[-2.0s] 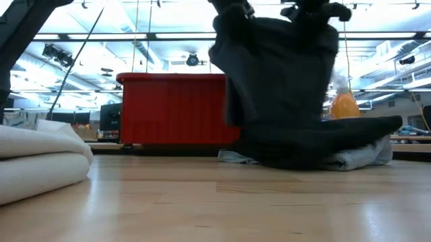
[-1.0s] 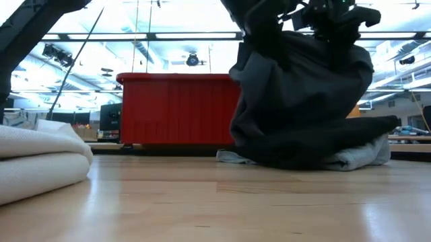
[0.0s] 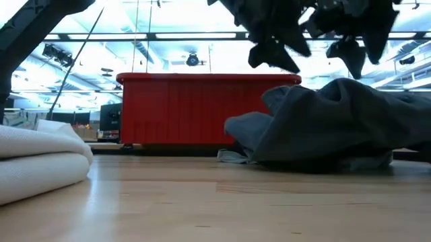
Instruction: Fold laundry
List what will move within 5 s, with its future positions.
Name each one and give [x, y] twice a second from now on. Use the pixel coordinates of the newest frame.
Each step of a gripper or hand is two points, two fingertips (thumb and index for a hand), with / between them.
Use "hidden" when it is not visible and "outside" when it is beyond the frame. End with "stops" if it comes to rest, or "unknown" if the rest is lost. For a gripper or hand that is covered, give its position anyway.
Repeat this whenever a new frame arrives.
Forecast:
dark gray pants: [331, 122] [331, 124] [331, 125] [331, 126] [330, 120] [315, 122] [307, 126] stops
black folded garment: [315, 148] [314, 148] [314, 148] [314, 148] [313, 146] [296, 146] [283, 147] stops
light blue folded garment: [307, 156] [307, 156] [306, 156] [306, 156] [305, 156] [292, 156] [283, 156] stops
robot's left gripper: [298, 70]/[308, 54] [281, 120]/[292, 114] [274, 81]/[280, 74] [276, 103]/[281, 96] [271, 95]/[271, 94] [235, 99]/[235, 99] [222, 116]/[224, 114] [228, 80]/[233, 76] [210, 64]/[216, 60] [205, 82]/[209, 79] [194, 104]/[200, 99]
robot's right gripper: [376, 64]/[360, 79] [381, 59]/[371, 71] [345, 56]/[341, 67] [328, 58]/[327, 68] [324, 60]/[325, 69] [323, 60]/[324, 69] [323, 60]/[324, 69] [295, 51]/[299, 63] [250, 46]/[253, 57] [236, 47]/[240, 55] [226, 75]/[231, 81]

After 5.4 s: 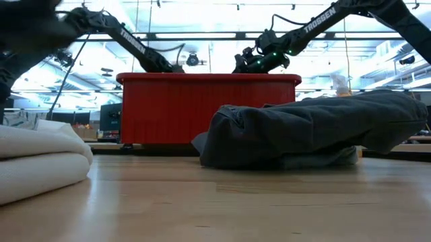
blue plaid garment: hidden hidden hidden hidden hidden [212, 86] [215, 76] [219, 60] [228, 45] [250, 29] [273, 26]
human hand: outside [22, 117]/[21, 61] [62, 86]/[111, 10] outside outside outside outside outside outside outside outside
robot's left gripper: [190, 127]/[204, 117] [200, 143]/[216, 130] [204, 142]/[212, 136] [211, 117]/[211, 117] [207, 92]/[208, 91] [206, 74]/[207, 74] [207, 59]/[207, 59] [208, 32]/[208, 31] [210, 23]/[211, 22] [230, 13]/[230, 12] [248, 4]/[248, 3]
robot's right gripper: [225, 80]/[231, 86] [226, 87]/[231, 93] [220, 82]/[225, 89] [233, 73]/[237, 78] [233, 78]/[237, 82] [241, 82]/[247, 83] [236, 83]/[241, 78] [224, 51]/[233, 44] [234, 24]/[239, 22] [260, 7]/[262, 8] outside

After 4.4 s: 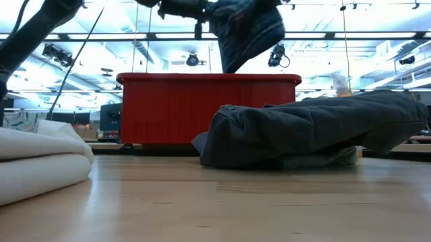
blue plaid garment: [246, 30] [268, 26] [286, 22] [282, 15] [285, 26] [313, 52] [299, 83] [296, 89] stops
robot's left gripper: [226, 13]/[226, 12] [245, 6]/[245, 5] outside outside outside outside [277, 72]/[279, 65] [270, 77]/[278, 62] [256, 34]/[262, 25] [263, 29]/[265, 22] [228, 54]/[231, 43]
robot's right gripper: [254, 10]/[256, 11] outside outside outside outside outside outside outside outside outside [286, 27]/[288, 36]

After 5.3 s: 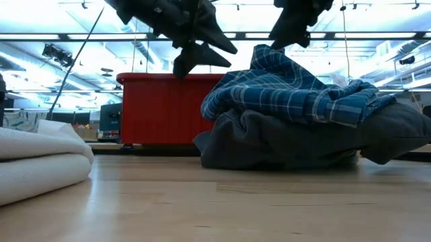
blue plaid garment: [296, 89] [296, 92] [297, 96] [297, 97] [297, 97] [297, 97] [298, 97] [298, 97] [301, 98] stops
robot's left gripper: [230, 66]/[235, 54] [228, 68]/[235, 57] [228, 68]/[235, 57] [226, 69]/[234, 59] [225, 69]/[233, 60] [226, 69]/[234, 59] [226, 69]/[234, 59] [227, 68]/[235, 58] [240, 50]/[247, 38] [249, 110]/[259, 101] [256, 112]/[264, 101]
robot's right gripper: [271, 40]/[272, 50] [265, 65]/[266, 71] [305, 70]/[306, 72] [316, 58]/[317, 62] [321, 68]/[322, 80] [303, 62]/[304, 79] [350, 85]/[353, 96] [330, 70]/[331, 81] [348, 82]/[345, 95] [345, 77]/[345, 88] [329, 59]/[328, 75]

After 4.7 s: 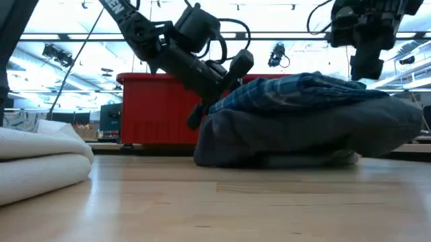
dark gray pants: [308, 130] [311, 136] [311, 135] [312, 137] [312, 137] [315, 128] [316, 135] [317, 136] [332, 136] [343, 137] [343, 139]
black folded garment: [286, 149] [287, 154] [287, 154] [287, 155] [287, 155] [290, 149] [293, 153] [293, 154] [311, 154] [324, 154] [325, 155]
light blue folded garment: [286, 159] [286, 161] [286, 161] [287, 161] [287, 161] [292, 160] [294, 161] [294, 161] [309, 161] [319, 162] [320, 162]
blue plaid garment: [299, 94] [304, 99] [304, 99] [306, 100] [306, 101] [311, 90] [312, 102] [312, 106] [331, 102] [342, 103] [339, 108]
robot's left gripper: [246, 120]/[255, 111] [256, 111]/[264, 101] [254, 113]/[262, 103] [253, 114]/[261, 104] [257, 112]/[265, 101] [256, 113]/[264, 103] [253, 106]/[262, 95] [262, 68]/[268, 55] [250, 132]/[259, 123] [250, 126]/[259, 116] [257, 65]/[263, 52]
robot's right gripper: [355, 67]/[354, 80] [329, 49]/[326, 76] [358, 82]/[352, 106] [401, 51]/[394, 88] [324, 51]/[323, 72] [317, 127]/[325, 119] [319, 99]/[331, 93] [315, 38]/[316, 65] [329, 125]/[343, 137] [326, 69]/[337, 87] [314, 61]/[323, 73]

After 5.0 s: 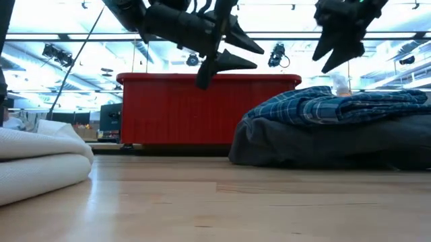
blue plaid garment: [339, 108] [339, 108] [339, 109] [343, 108] [337, 85] [341, 99] [341, 104] [337, 94] [337, 83] [339, 97] [342, 114]
robot's left gripper: [257, 65]/[263, 52] [254, 69]/[262, 48] [247, 119]/[267, 91] [272, 115]/[288, 78] [284, 78]/[291, 41] [272, 111]/[284, 82] [271, 113]/[284, 85] [277, 90]/[277, 89] [295, 42]/[295, 41] [303, 40]/[304, 37] [286, 98]/[303, 68]
robot's right gripper: [314, 61]/[323, 73] [317, 90]/[331, 103] [308, 113]/[326, 121] [307, 111]/[326, 121] [304, 107]/[323, 120] [302, 87]/[321, 105] [331, 42]/[341, 69] [334, 15]/[328, 46] [331, 13]/[327, 36] [371, 61]/[374, 69] [374, 54]/[376, 71]

